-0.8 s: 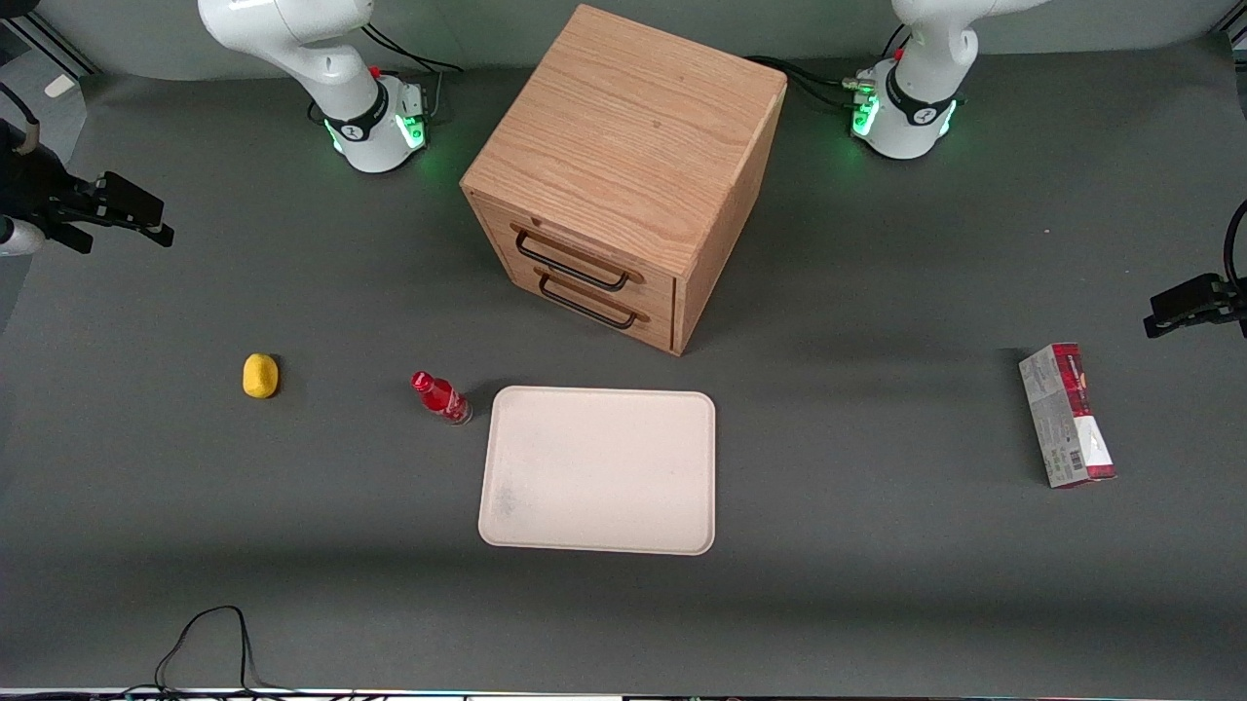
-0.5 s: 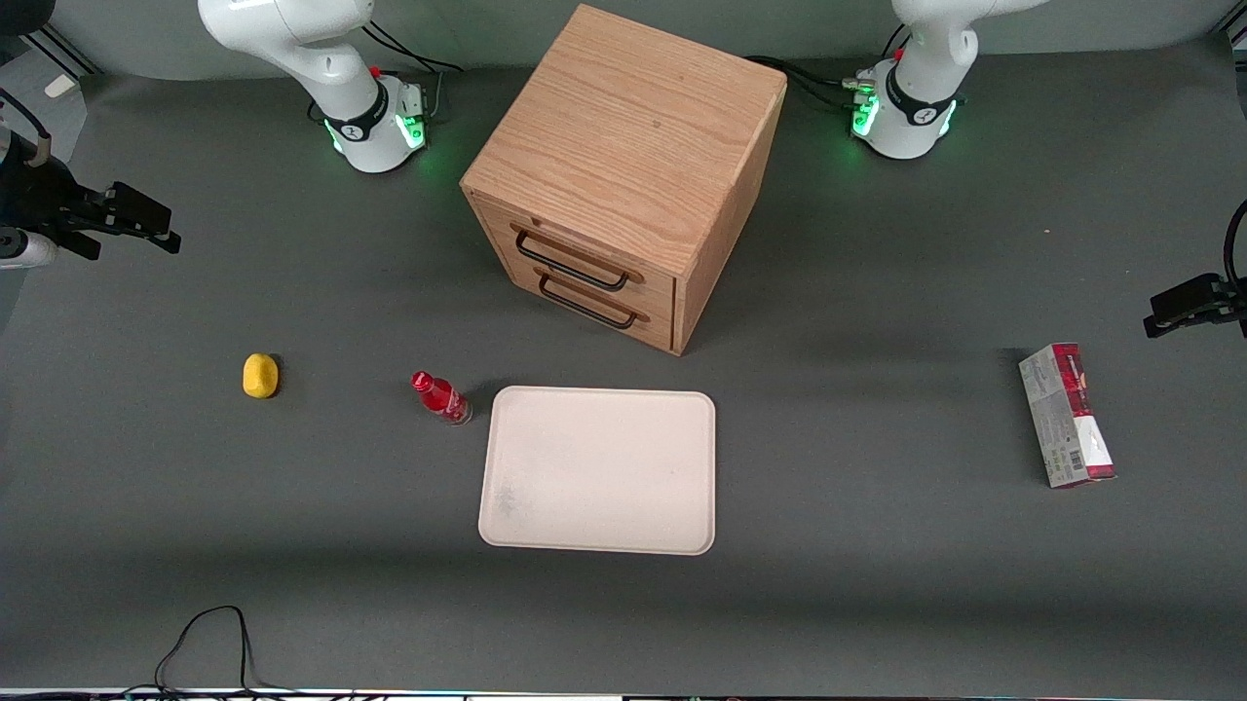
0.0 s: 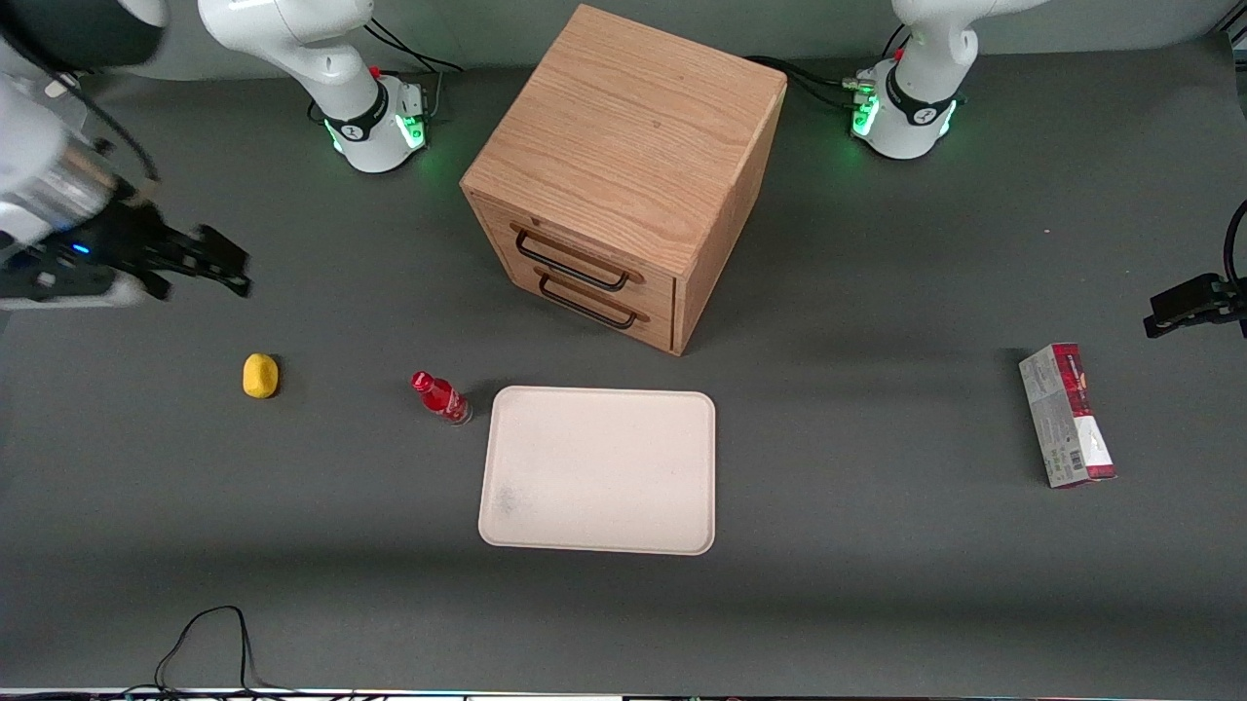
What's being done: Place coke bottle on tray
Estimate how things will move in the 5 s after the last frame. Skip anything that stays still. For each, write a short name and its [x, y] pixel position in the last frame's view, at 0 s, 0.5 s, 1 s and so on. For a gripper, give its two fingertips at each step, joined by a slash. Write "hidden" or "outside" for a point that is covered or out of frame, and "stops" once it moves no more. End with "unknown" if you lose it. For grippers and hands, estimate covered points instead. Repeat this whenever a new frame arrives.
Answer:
red coke bottle: [440, 397] [440, 397] [440, 397] [440, 397] [442, 399] [442, 402] [401, 393] [416, 421] [453, 462] [486, 499] [495, 500]
gripper: [170, 293]/[245, 291] [318, 363]/[386, 360] [383, 385]/[441, 379] [398, 388]/[452, 383] [404, 391]/[450, 387] [418, 393]/[438, 391] [378, 389]/[400, 387] [312, 354]/[338, 352] [403, 432]/[429, 429] [465, 491]/[488, 488] [484, 499]/[505, 495]

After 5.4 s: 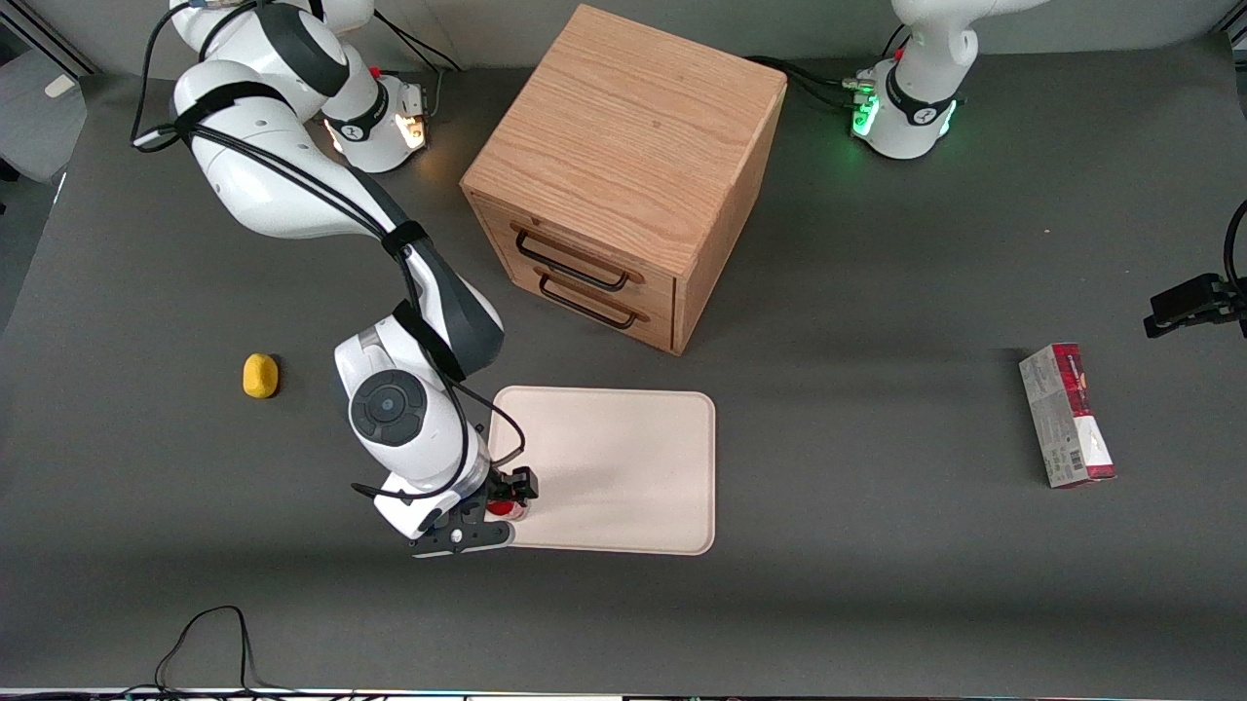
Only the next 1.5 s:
gripper: [472, 509]/[523, 502] [398, 489]/[464, 482] [185, 372]/[257, 365] [123, 279]/[192, 276]

